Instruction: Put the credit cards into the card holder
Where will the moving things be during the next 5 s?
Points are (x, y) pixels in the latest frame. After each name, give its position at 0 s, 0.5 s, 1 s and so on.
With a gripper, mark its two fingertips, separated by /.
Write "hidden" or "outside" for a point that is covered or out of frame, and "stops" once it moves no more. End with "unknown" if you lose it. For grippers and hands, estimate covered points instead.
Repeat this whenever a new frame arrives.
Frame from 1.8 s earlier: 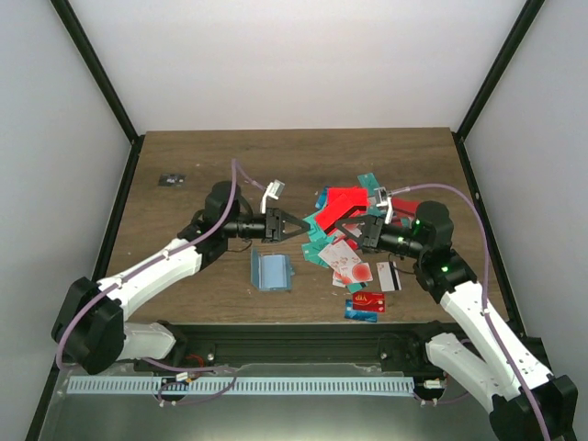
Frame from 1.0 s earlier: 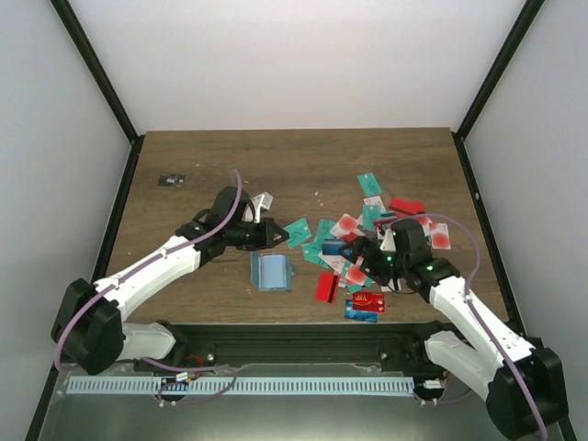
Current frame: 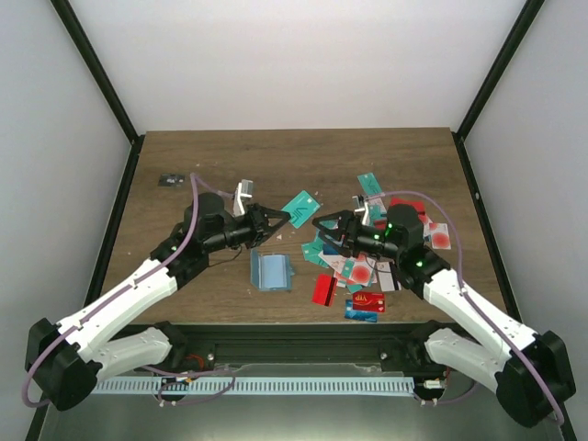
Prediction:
teal credit card: (300, 209) (306, 205) (308, 213) (309, 235) (307, 240) (297, 248) (276, 271) (266, 267) (256, 269) stops
robot's left gripper: (290, 216)/(290, 216) (295, 215)/(295, 215) (279, 220)/(288, 216) (287, 230)/(293, 231) (292, 238)/(295, 239) (295, 240)/(295, 240) (271, 269)/(271, 269) (261, 264)/(261, 264) (252, 266)/(252, 266) stops
robot's right gripper: (313, 221)/(319, 234) (307, 203)/(307, 203) (309, 210)/(309, 211) (311, 235)/(311, 234) (306, 238)/(306, 238) (303, 237)/(302, 236) (300, 253)/(306, 256) (272, 268)/(278, 269) (273, 270)/(278, 271) (278, 272)/(282, 272) (278, 272)/(282, 272)

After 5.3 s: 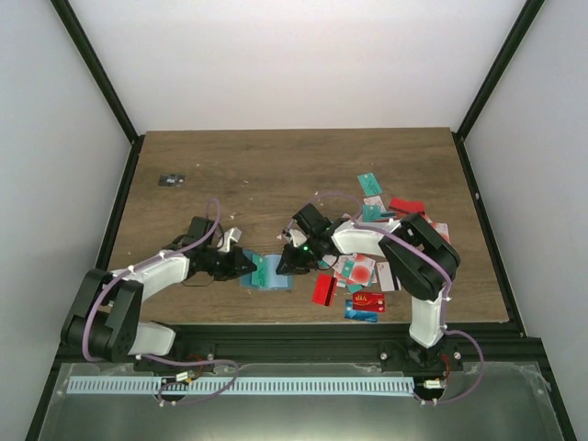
teal credit card: (258, 270) (263, 269) (263, 270) (265, 270) stops
robot's right gripper: (278, 272)/(282, 272) (279, 271)/(285, 271) (290, 276)/(293, 276) (290, 276)/(291, 276) (288, 275)/(288, 275) (288, 274)/(288, 274) (291, 271)/(291, 271) (285, 267)/(286, 268) (285, 269)/(289, 270) (279, 266)/(284, 267) (276, 261)/(281, 262)

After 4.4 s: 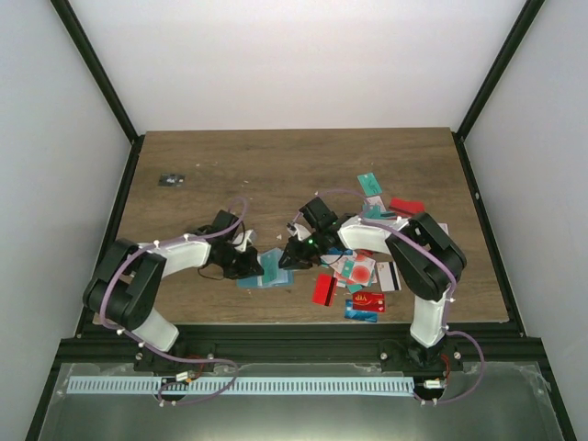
robot's left gripper: (263, 272)/(263, 272) (263, 272)/(263, 272) (255, 264)/(256, 264) (257, 270)/(257, 270) (263, 272)/(263, 272) (261, 271)/(261, 271) (242, 265)/(243, 265) (238, 261)/(239, 261) (269, 267)/(270, 267) (311, 269)/(315, 270) (329, 268)/(334, 269)
robot's right gripper: (279, 265)/(284, 267) (276, 261)/(282, 262) (266, 263)/(273, 263) (275, 267)/(284, 267) (273, 267)/(282, 268) (260, 263)/(269, 264) (246, 268)/(255, 269) (239, 260)/(250, 261) (276, 260)/(293, 261) (330, 291)/(354, 299) (339, 297)/(365, 308)

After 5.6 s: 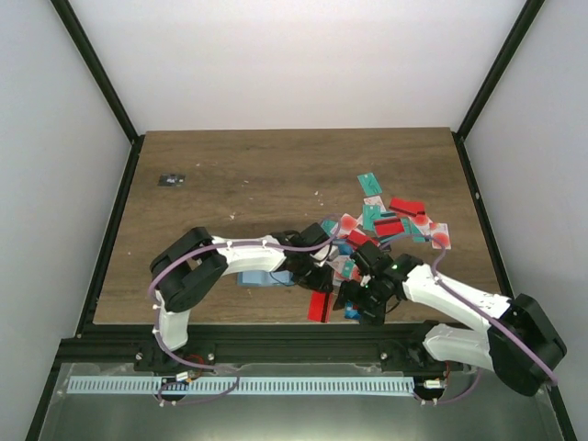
robot's left gripper: (326, 289)/(330, 290) (324, 295)/(329, 296) (315, 294)/(318, 295) (313, 309)/(315, 309) (316, 311)/(318, 311) (315, 312)/(317, 312) (308, 291)/(311, 292) (308, 293)/(310, 293) (315, 304)/(318, 304) (315, 313)/(317, 313) (302, 301)/(307, 302)
robot's right gripper: (334, 308)/(359, 321) (320, 320)/(344, 333) (314, 320)/(335, 333) (311, 318)/(326, 330) (312, 321)/(317, 325) (318, 313)/(323, 317) (318, 310)/(329, 316) (317, 322)/(331, 330) (317, 323)/(330, 332) (321, 323)/(326, 327) (323, 309)/(323, 309)

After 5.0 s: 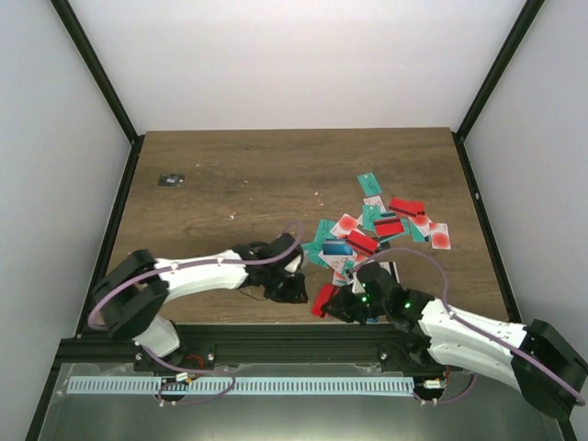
red card with black stripe: (325, 300) (300, 265) (288, 245) (285, 237) (286, 237) (274, 256) (272, 263) (271, 263) (269, 262) (266, 264) (261, 267)
robot's left gripper: (302, 300)/(306, 300) (266, 251)/(274, 249) (280, 243)/(284, 242) (283, 234)/(283, 234) (277, 235)/(282, 233) (240, 258)/(249, 255) (236, 267)/(239, 266) (235, 270)/(238, 269) stops
robot's right gripper: (322, 308)/(323, 308) (296, 269)/(297, 269) (286, 255)/(287, 255) (286, 233)/(288, 234) (288, 232)/(288, 232) (277, 258)/(277, 258) (273, 258)/(273, 258) (273, 261)/(274, 261) (271, 260)/(271, 260) (266, 261)/(266, 261) (263, 265)/(263, 265)

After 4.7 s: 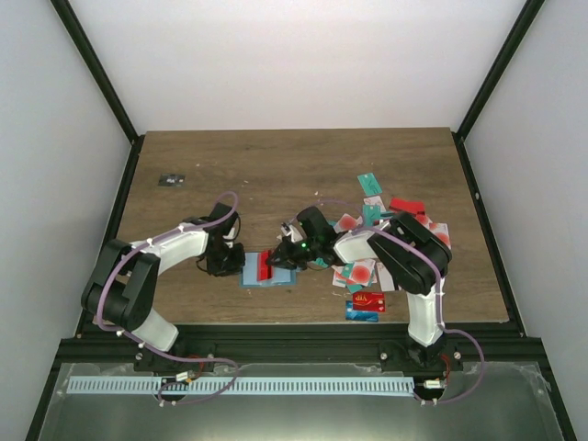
red card with black stripe: (265, 265) (259, 268) (255, 269) (259, 270) (251, 273) stops
red VIP card: (368, 301) (368, 301) (368, 301) (368, 301) (368, 301) (368, 301) (368, 301) (368, 301) (368, 301) (366, 301) (352, 301)
robot's left gripper: (238, 272)/(241, 271) (240, 273)/(242, 272) (240, 274)/(242, 273) (239, 275)/(241, 274) (237, 277)/(239, 276) (228, 278)/(238, 274) (237, 252)/(251, 250) (297, 255)/(310, 256) (311, 258)/(322, 261) (304, 266)/(316, 268) (303, 267)/(314, 269)
robot's right gripper: (266, 263)/(266, 263) (261, 266)/(261, 266) (256, 267)/(259, 269) (259, 267)/(267, 271) (252, 274)/(260, 276) (249, 271)/(262, 274) (281, 257)/(311, 263) (354, 286)/(386, 304) (356, 293)/(387, 313) (354, 294)/(385, 313) (343, 299)/(373, 311)

